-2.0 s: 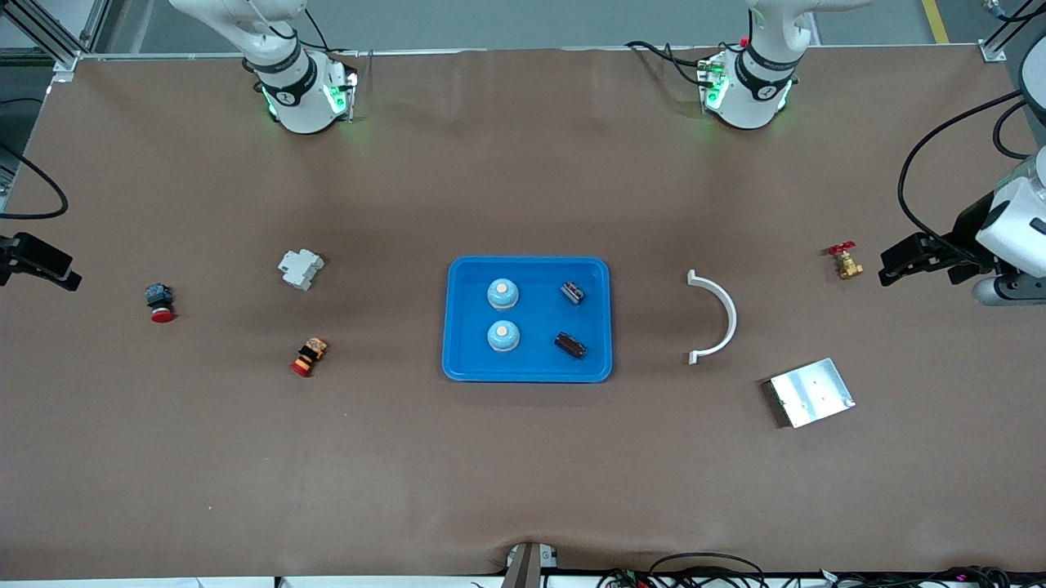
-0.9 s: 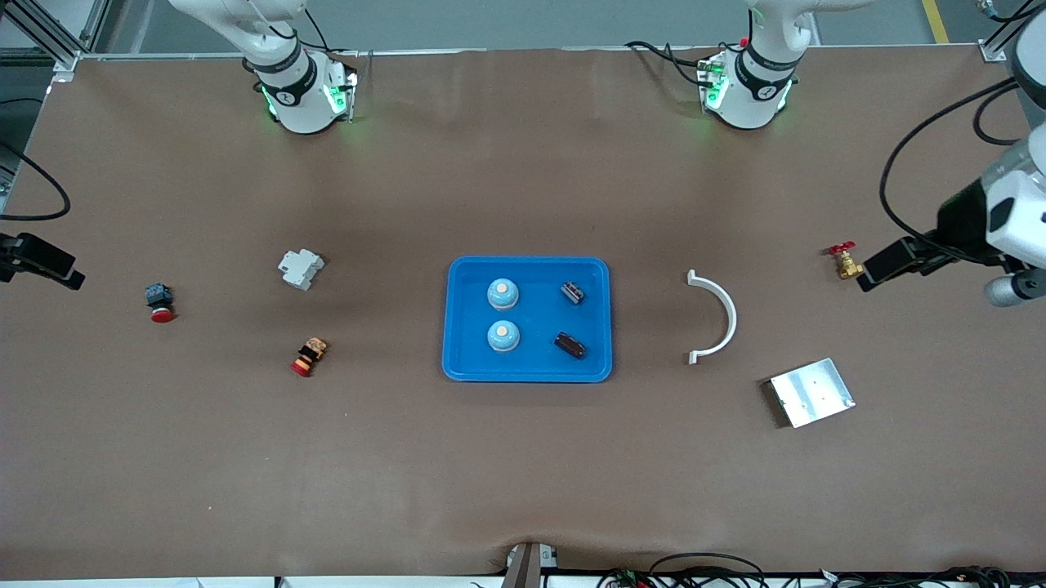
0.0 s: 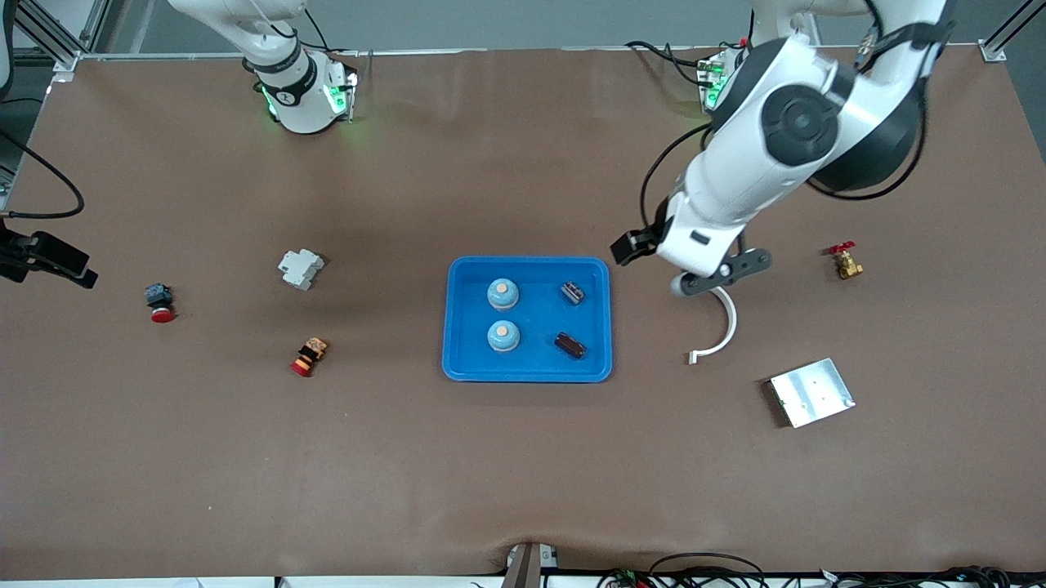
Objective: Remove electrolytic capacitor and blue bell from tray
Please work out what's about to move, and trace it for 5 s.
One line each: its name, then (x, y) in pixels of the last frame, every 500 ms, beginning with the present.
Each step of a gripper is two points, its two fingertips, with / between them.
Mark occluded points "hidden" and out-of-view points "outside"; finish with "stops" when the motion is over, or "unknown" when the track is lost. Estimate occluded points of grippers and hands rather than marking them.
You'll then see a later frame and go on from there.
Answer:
robot's left gripper: (625, 261)/(676, 243) (585, 279)/(632, 259) (570, 297)/(612, 276) (548, 316)/(583, 291) (552, 320)/(581, 289) (557, 317)/(584, 285) (555, 313)/(583, 283) (555, 311)/(581, 280) (551, 307)/(577, 277) (556, 304)/(571, 287) (559, 303)/(568, 292)
robot's right gripper: (27, 277)/(91, 282) (54, 284)/(114, 289) (133, 288)/(185, 291) (202, 288)/(250, 294) (317, 280)/(361, 292) (401, 276)/(442, 293) (462, 275)/(499, 293) (478, 283)/(515, 300) (480, 283)/(517, 299) (494, 286)/(520, 297) (496, 286)/(520, 297)

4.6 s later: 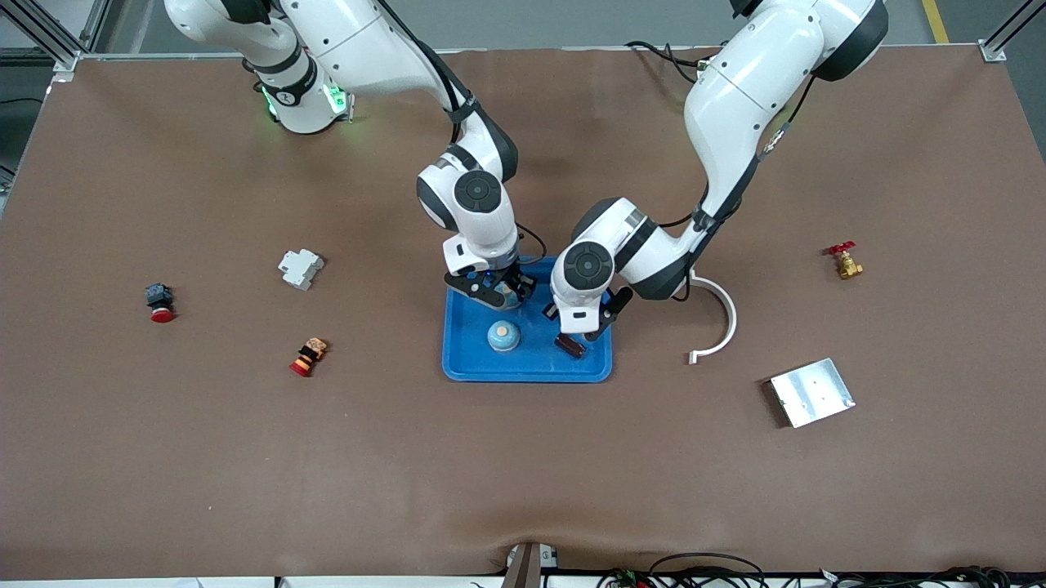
blue bell: (508, 294) (488, 295) (453, 295) (344, 289) (250, 284) (189, 277) (203, 273) (213, 278) (223, 282) stops
black electrolytic capacitor: hidden hidden hidden hidden (727, 306) (772, 309) (763, 311) (763, 314) (763, 318) stops
robot's left gripper: (558, 303)/(569, 290) (559, 304)/(569, 293) (589, 304)/(602, 293) (648, 310)/(664, 302) (744, 309)/(762, 306) (774, 317)/(791, 318) (760, 319)/(776, 321) (758, 319)/(773, 321) stops
robot's right gripper: (497, 286)/(521, 296) (495, 285)/(519, 296) (437, 289)/(465, 299) (317, 290)/(348, 293) (225, 276)/(256, 275) (169, 275)/(199, 270) (188, 272)/(216, 267) (201, 278)/(228, 273) (211, 281)/(236, 277) stops

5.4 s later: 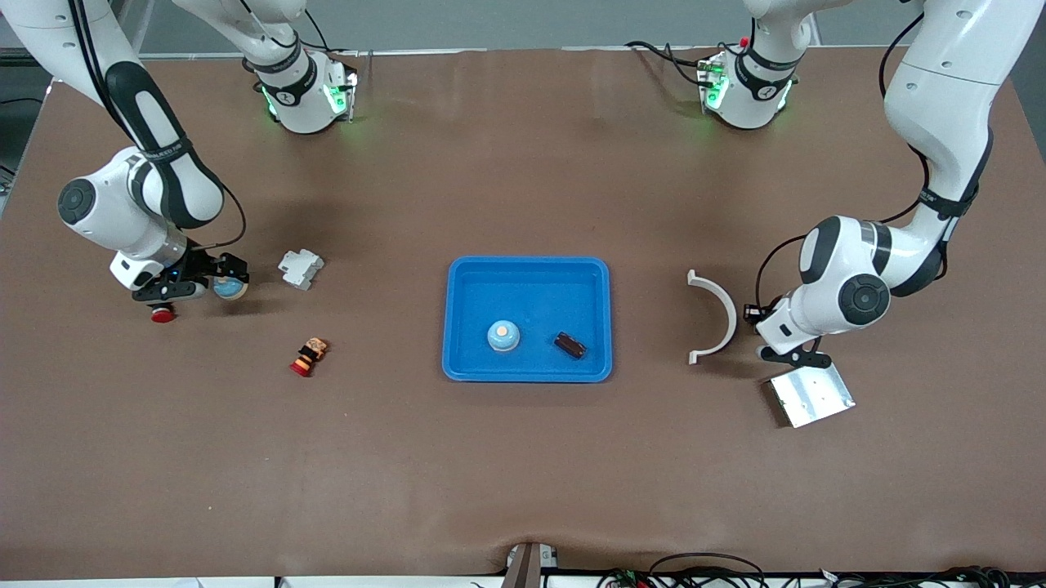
robot's left gripper: (751, 319)/(767, 321) (744, 318)/(778, 322) (741, 317)/(783, 322) (743, 320)/(785, 325) (740, 325)/(787, 326) (678, 324)/(723, 312) (628, 324)/(668, 301) (583, 349)/(616, 319) (569, 365)/(594, 330) (564, 371)/(585, 335) (558, 368)/(579, 333)
robot's right gripper: (207, 283)/(245, 278) (203, 293)/(242, 285) (251, 297)/(291, 294) (327, 290)/(368, 294) (389, 286)/(431, 298) (445, 298)/(486, 314) (467, 317)/(506, 334) (478, 319)/(515, 336) (483, 319)/(520, 336) (491, 323)/(516, 335) (484, 333)/(508, 345)

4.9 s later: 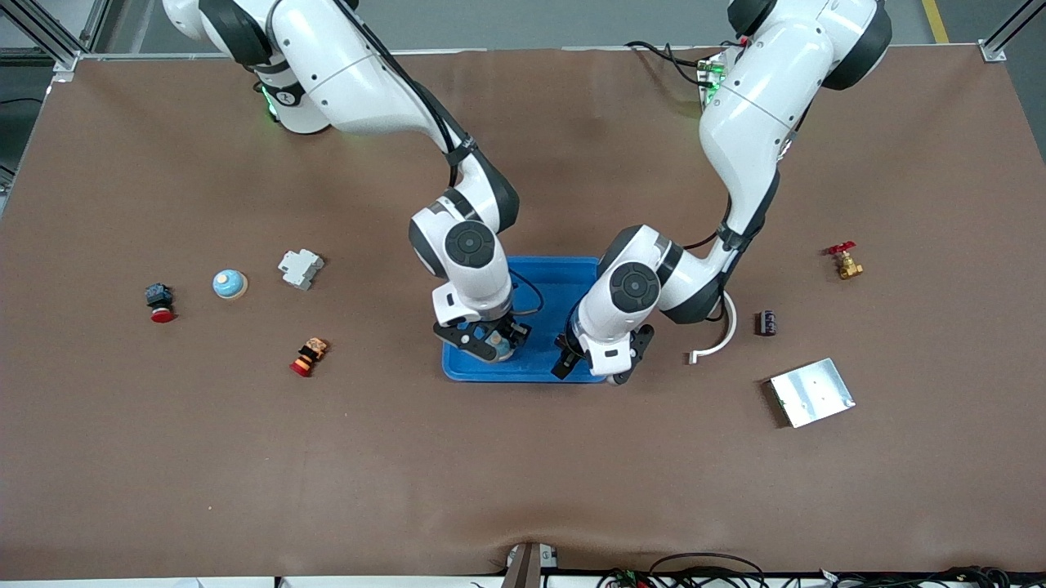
blue bell: (499, 341) (450, 353) (356, 358) (279, 361) (216, 353) (191, 323) (165, 292) (142, 263) (145, 239) (137, 224) (136, 216)
brown electrolytic capacitor: (570, 345) (570, 345) (570, 345) (569, 350) (569, 354) (601, 349) (634, 344) (664, 340) (673, 337) (672, 335) (667, 329)
robot's left gripper: (558, 368)/(580, 334) (556, 365)/(578, 331) (563, 358)/(572, 343) (564, 358)/(571, 347) (567, 363)/(575, 352) (595, 354)/(606, 346) (644, 342)/(658, 337) (673, 340)/(688, 339) (683, 340)/(698, 342) (678, 343)/(693, 345) (670, 336)/(684, 338)
robot's right gripper: (488, 331)/(512, 343) (436, 339)/(463, 350) (344, 346)/(374, 352) (259, 352)/(290, 351) (198, 349)/(227, 343) (166, 343)/(194, 334) (144, 310)/(171, 299) (125, 262)/(151, 251) (126, 237)/(152, 227) (119, 220)/(146, 211) (120, 211)/(146, 203)

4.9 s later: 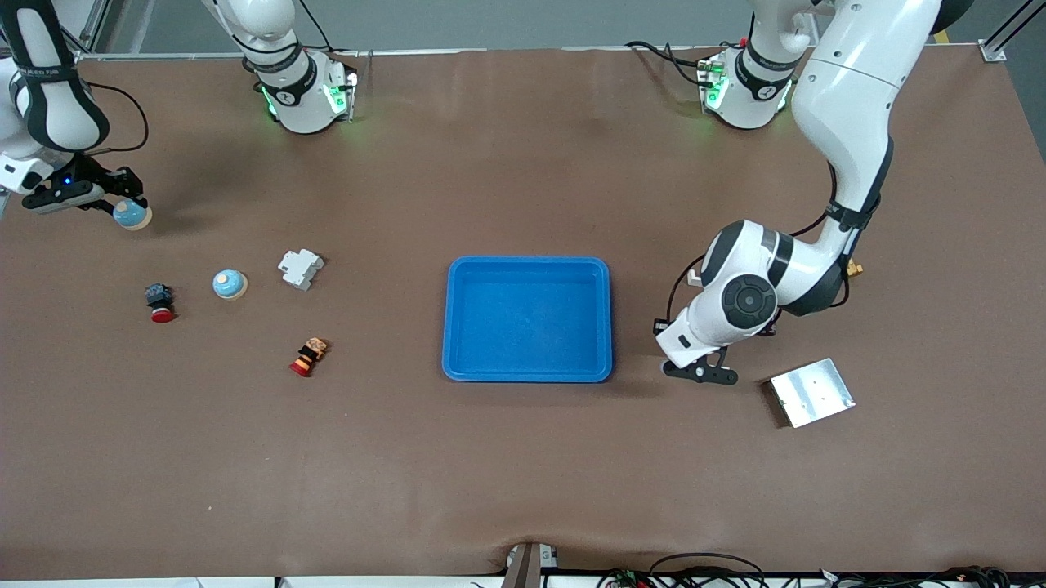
robot's left gripper: (670, 338)/(684, 340) (669, 335)/(683, 336) (671, 334)/(685, 336) (672, 336)/(686, 338) (672, 336)/(685, 338) (668, 336)/(689, 338) (659, 335)/(701, 339) (659, 339)/(702, 342) (673, 347)/(719, 350) (749, 362)/(801, 357) (850, 341)/(905, 340)
robot's right gripper: (117, 212)/(143, 204) (130, 217)/(156, 211) (131, 219)/(164, 211) (118, 221)/(156, 208) (92, 238)/(136, 225) (105, 255)/(153, 247) (148, 267)/(199, 266) (122, 294)/(179, 292) (101, 314)/(162, 313) (84, 296)/(147, 296) (106, 288)/(169, 286)

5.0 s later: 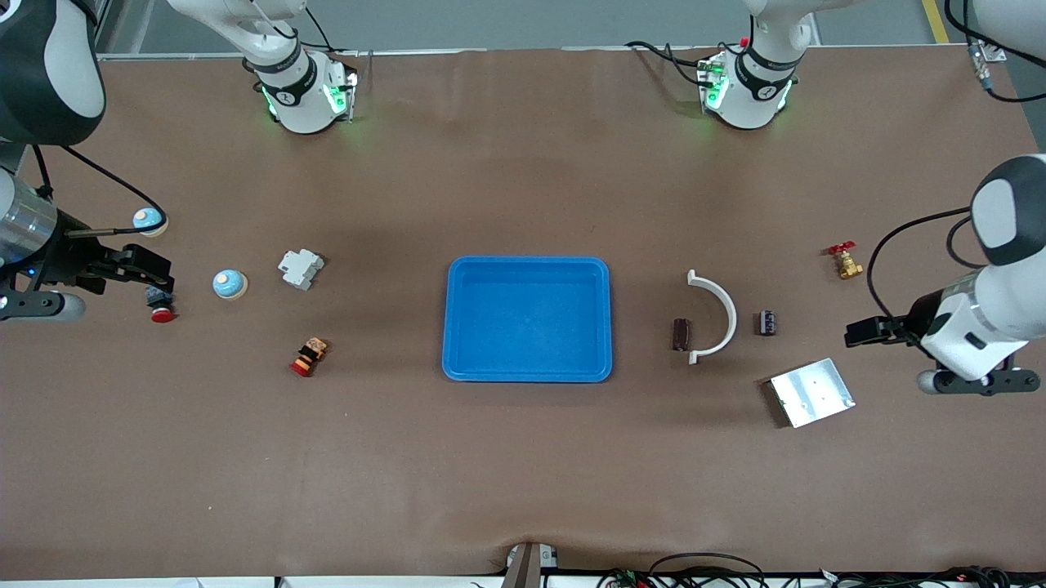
robot's left gripper: (851, 341)/(906, 339) (879, 317)/(937, 313) (896, 290)/(955, 284) (881, 280)/(942, 275) (878, 251)/(938, 246) (887, 239)/(951, 235) (893, 243)/(957, 239) (902, 249)/(967, 244) stops
robot's right gripper: (106, 288)/(169, 286) (93, 273)/(158, 271) (63, 259)/(133, 257) (57, 250)/(127, 249) (60, 241)/(128, 241) (60, 240)/(128, 240) (42, 231)/(110, 235) (23, 263)/(92, 267) (5, 254)/(78, 257) outside/(64, 257) outside/(68, 270)

